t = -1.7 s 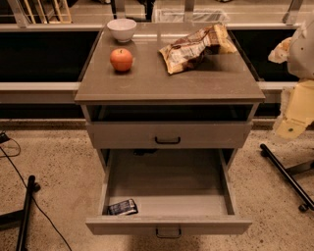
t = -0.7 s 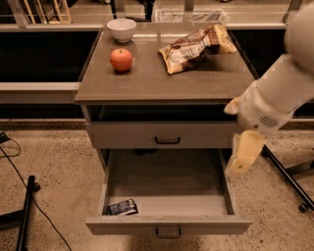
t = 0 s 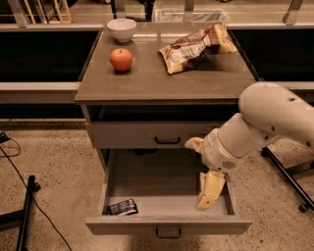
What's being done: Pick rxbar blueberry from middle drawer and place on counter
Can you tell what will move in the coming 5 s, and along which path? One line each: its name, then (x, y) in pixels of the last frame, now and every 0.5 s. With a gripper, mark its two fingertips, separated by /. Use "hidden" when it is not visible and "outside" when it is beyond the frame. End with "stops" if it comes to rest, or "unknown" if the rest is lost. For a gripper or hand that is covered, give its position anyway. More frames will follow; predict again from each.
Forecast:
robot gripper with yellow fingers: (185, 145)/(199, 208) (169, 144)/(181, 202) (150, 152)/(160, 205) (136, 159)/(143, 208) (134, 156)/(139, 204) (128, 166)/(126, 201) (122, 174)/(123, 200) (115, 177)/(120, 209) (109, 181)/(119, 215) (111, 187)/(121, 216) (113, 193)/(125, 218)

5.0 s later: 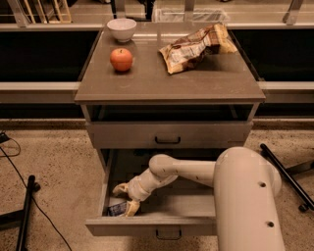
blue rxbar snack bar: (122, 209) (122, 208) (122, 208) (123, 204) (124, 204) (158, 188) (184, 178) (198, 163) (196, 131) (203, 101) (210, 72)
robot gripper with yellow fingers: (113, 193)/(125, 218) (114, 198)/(121, 215) (115, 200)/(119, 214) (118, 195)/(121, 212) (121, 195)/(126, 215) (155, 180)/(157, 199) (182, 171)/(181, 188) (196, 155)/(194, 171) (195, 124)/(192, 140) (200, 93)/(198, 107) (206, 62)/(204, 75)

